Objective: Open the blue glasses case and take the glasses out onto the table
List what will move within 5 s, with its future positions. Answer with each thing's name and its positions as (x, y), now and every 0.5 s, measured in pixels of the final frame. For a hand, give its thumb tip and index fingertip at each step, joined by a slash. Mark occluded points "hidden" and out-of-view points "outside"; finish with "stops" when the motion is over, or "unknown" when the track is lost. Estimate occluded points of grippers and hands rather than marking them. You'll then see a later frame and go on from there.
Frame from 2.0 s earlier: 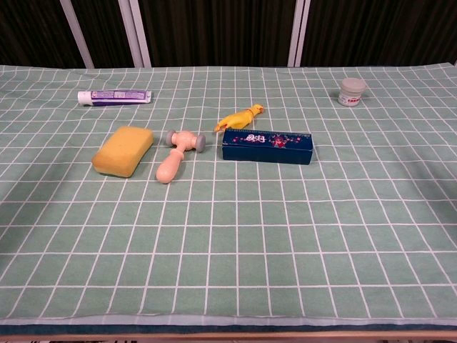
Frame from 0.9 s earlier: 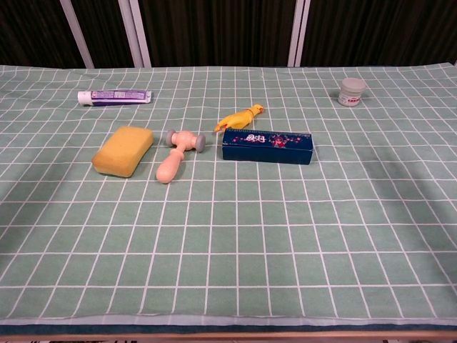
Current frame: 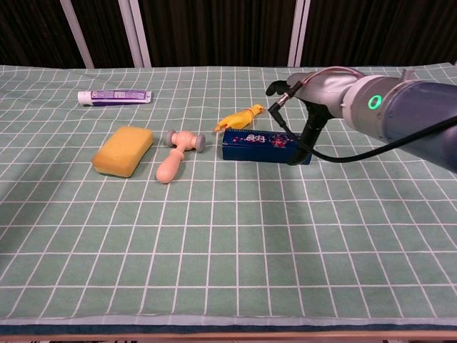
blue glasses case: (267, 146) (267, 146) (267, 146) (267, 146) (267, 146) (268, 146) (268, 146) (268, 146) (269, 146) (268, 140) (267, 137)
robot hand: (290, 163)/(268, 94) (261, 156)/(251, 114) (243, 153)/(235, 119) (240, 154)/(232, 123) (242, 158)/(234, 126) (243, 157)/(235, 128) (246, 158)/(238, 130) (248, 157)/(240, 131) (250, 151)/(242, 130) (260, 129)/(251, 107) (254, 117)/(240, 86)

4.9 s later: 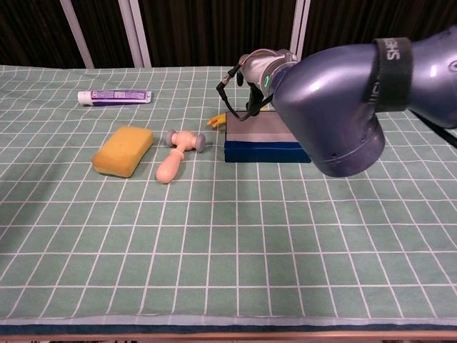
blue glasses case: (267, 137) (267, 137) (267, 137) (266, 137) (258, 144) (266, 154) (292, 164) (318, 168) (329, 170) stops
black-framed glasses: hidden hidden hidden hidden hidden (275, 156) (302, 159) (326, 159) (337, 159) stops
robot hand: (253, 114)/(240, 84) (258, 129)/(241, 94) (265, 152)/(251, 119) (256, 166)/(242, 136) (253, 182)/(242, 156) (281, 187)/(271, 170) (336, 190)/(322, 179) (371, 180)/(359, 170) (393, 172)/(383, 163) (388, 168)/(375, 136) (374, 164)/(360, 114)

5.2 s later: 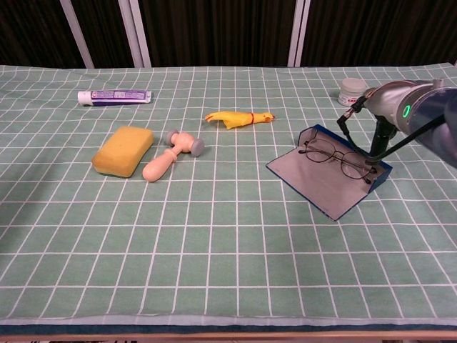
blue glasses case: (330, 171) (330, 171) (341, 171) (345, 165) (346, 160) (346, 157) (346, 157) (346, 157) (345, 158) (342, 159) (334, 158)
black-framed glasses: (338, 159) (338, 159) (344, 156) (344, 150) (341, 146) (339, 144) (339, 144) (339, 144) (339, 144) (336, 145) (328, 143)
robot hand: (369, 163)/(356, 111) (372, 167)/(360, 116) (383, 158)/(377, 110) (381, 144)/(376, 100) (367, 133)/(364, 97) (348, 129)/(348, 105) (348, 130)/(349, 118) (350, 134)/(354, 123) (348, 136)/(354, 126) (345, 137)/(351, 127) (337, 134)/(343, 126)

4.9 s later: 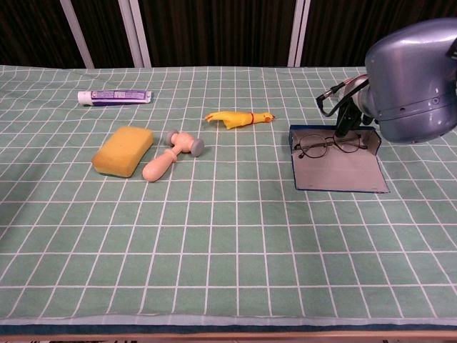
blue glasses case: (336, 159) (326, 154) (319, 146) (307, 147) (303, 133) (300, 125) (296, 119) (295, 114) stops
black-framed glasses: (330, 144) (320, 137) (313, 129) (300, 129) (298, 116) (298, 109) (296, 105) (296, 102) (295, 110) (293, 146) (298, 166)
robot hand: (339, 136)/(345, 127) (328, 128)/(333, 119) (322, 119)/(323, 110) (308, 121)/(307, 109) (306, 107)/(305, 94) (305, 99)/(305, 86) (303, 94)/(302, 80) (302, 89)/(301, 75) (301, 95)/(301, 80) stops

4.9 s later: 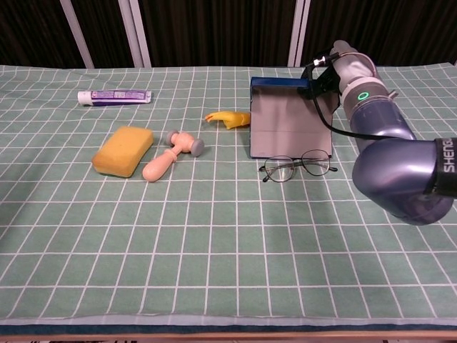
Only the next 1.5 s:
robot hand: (301, 94)/(302, 81) (301, 91)/(306, 79) (296, 94)/(308, 71) (367, 117)/(369, 55)

